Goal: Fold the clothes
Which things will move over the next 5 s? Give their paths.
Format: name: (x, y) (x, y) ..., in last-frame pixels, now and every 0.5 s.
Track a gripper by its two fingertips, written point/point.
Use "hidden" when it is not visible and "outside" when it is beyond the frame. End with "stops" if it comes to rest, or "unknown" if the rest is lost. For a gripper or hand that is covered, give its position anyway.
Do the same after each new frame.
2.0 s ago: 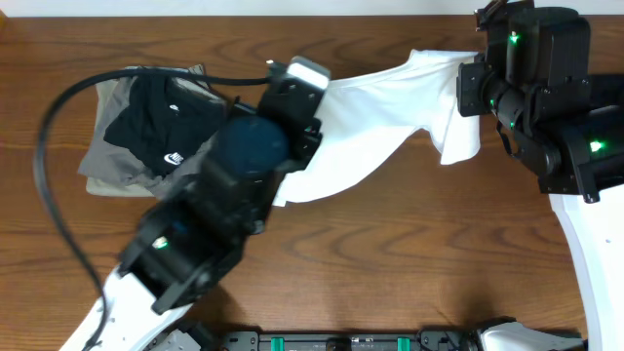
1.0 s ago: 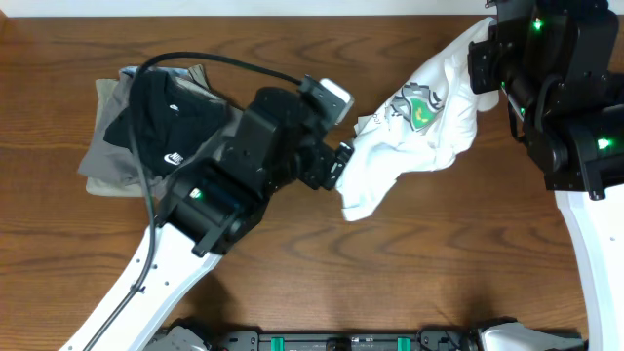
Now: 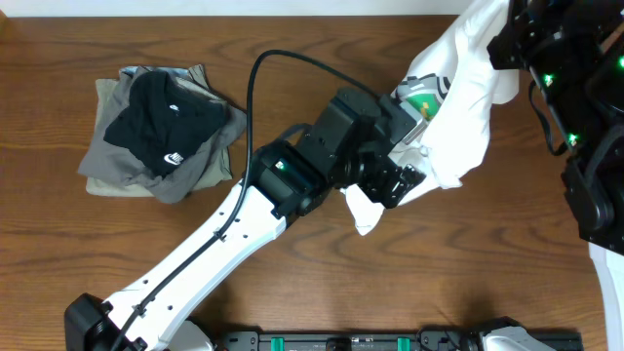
white T-shirt: (439, 115) (429, 112) (418, 109) (414, 110) (414, 115) (387, 118) (372, 96) (396, 122) (417, 132) (410, 109) (397, 126)
robot's left gripper: (396, 144)/(427, 177) (429, 151)/(454, 175) (421, 116)/(452, 125) (406, 142)/(426, 145) (380, 126)/(381, 127) (264, 103)/(266, 103) (213, 23)/(215, 24) (198, 40)/(201, 41) outside (280, 28)/(283, 29) (246, 29)/(250, 30)
robot's right gripper: outside outside outside outside outside (528, 59)/(528, 59) (591, 37)/(591, 37) outside outside outside outside

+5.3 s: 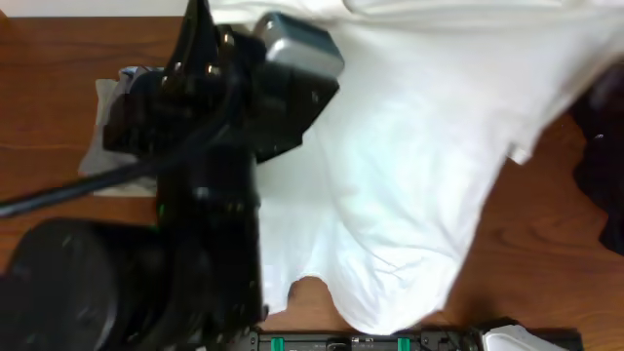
white T-shirt: (390, 137) (401, 118) (413, 99) (386, 101) (303, 136) (270, 136) (292, 98) (233, 98) (205, 102) (196, 109) (193, 112)
robot's left gripper: outside outside (304, 20)/(306, 21) (233, 26)/(235, 27) (238, 47)/(240, 48) outside outside outside outside outside outside
robot's right gripper: outside outside (618, 1)/(618, 1) outside outside (433, 67)/(460, 57) (366, 112)/(388, 92) (305, 136)/(321, 109) (253, 149)/(265, 116) (228, 134)/(240, 101) (200, 159)/(209, 126)

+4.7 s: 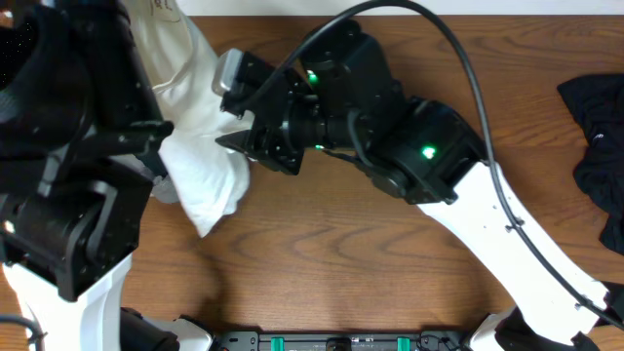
white T-shirt: (193, 112) (193, 112) (196, 100) (198, 107) (199, 111) (195, 107) (200, 110) (200, 103) (202, 105) (218, 110) (285, 136)
robot's left gripper: outside outside outside outside outside outside outside outside outside outside (253, 14)/(255, 15)
robot's right gripper: (220, 142)/(230, 110) (187, 163)/(195, 129) (185, 115)/(205, 86) (220, 109)/(242, 81) (237, 106)/(263, 72) (210, 142)/(231, 105) (189, 132)/(211, 98) (211, 97)/(234, 74) (209, 84)/(211, 81) (333, 43)/(333, 43) (607, 18)/(607, 18)

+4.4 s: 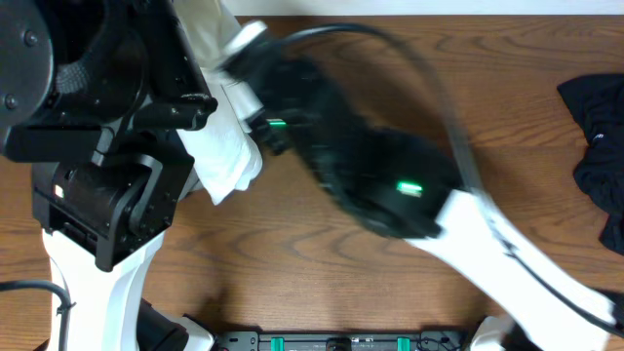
white T-shirt: (205, 105) (271, 131) (338, 157) (405, 183) (408, 162) (414, 146) (425, 146) (419, 150) (406, 170) (400, 183) (394, 165)
robot's left gripper: outside outside (281, 121)/(282, 123) (251, 132)/(253, 134) (283, 71)/(284, 73) (249, 125)/(250, 127) (289, 93)/(290, 95) (284, 78)/(286, 79) (183, 189)/(185, 191) (301, 78)/(302, 80) (271, 32)/(279, 37)
robot's right gripper: (277, 66)/(277, 66) (588, 9)/(588, 9) outside outside outside outside outside (607, 5)/(607, 5) outside (556, 19)/(556, 19) outside

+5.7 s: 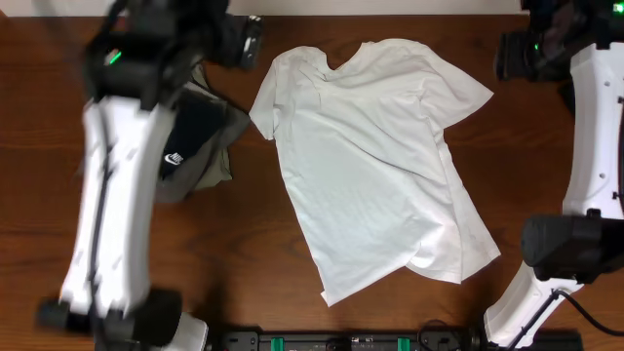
white T-shirt: (372, 161) (372, 161) (372, 161) (385, 160) (416, 157) (441, 154) stops
robot's left gripper: (199, 5)/(255, 30) (172, 89)/(235, 108) (169, 117)/(231, 132) (163, 116)/(225, 127) (167, 115)/(228, 126) (229, 120)/(262, 126) (288, 131)/(319, 141) (297, 139)/(314, 144) (285, 141)/(286, 141) (240, 128)/(245, 129) (287, 127)/(312, 135)
robot's right gripper: (495, 71)/(530, 73) (455, 146)/(481, 149) (451, 194)/(464, 196) (516, 186)/(516, 186) (585, 139)/(617, 152) (500, 126)/(523, 136) (510, 102)/(545, 107) (510, 106)/(544, 111) (510, 107)/(544, 112) (514, 117)/(550, 124) (499, 143)/(532, 151)

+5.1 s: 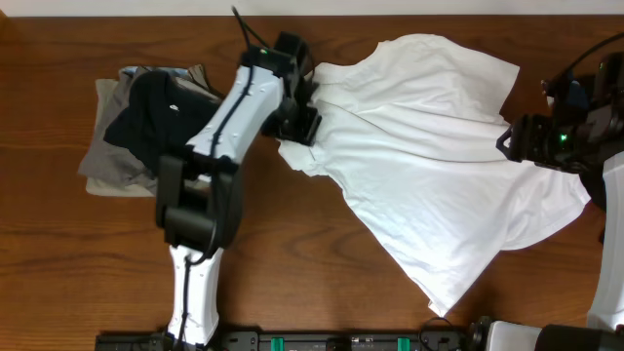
white T-shirt: (437, 156) (437, 156) (428, 160) (419, 163) (385, 171) (359, 180) (359, 180) (392, 178) (425, 176) stops
robot's left gripper: (289, 139)/(314, 146) (299, 153)/(305, 155) (283, 149)/(284, 149) (246, 163)/(247, 164) (186, 153)/(188, 153) (182, 152)/(188, 153) (179, 151)/(191, 151) (179, 147)/(192, 147) (218, 112)/(234, 113) (306, 93)/(314, 97) (316, 103)/(324, 108)
robot's right gripper: (499, 143)/(531, 151) (499, 141)/(532, 150) (499, 141)/(532, 150) (490, 155)/(521, 165) (510, 182)/(530, 198) (499, 202)/(518, 219) (510, 199)/(518, 207) (579, 181)/(579, 181) (610, 154)/outside (550, 148)/(566, 167) (547, 148)/(566, 165)

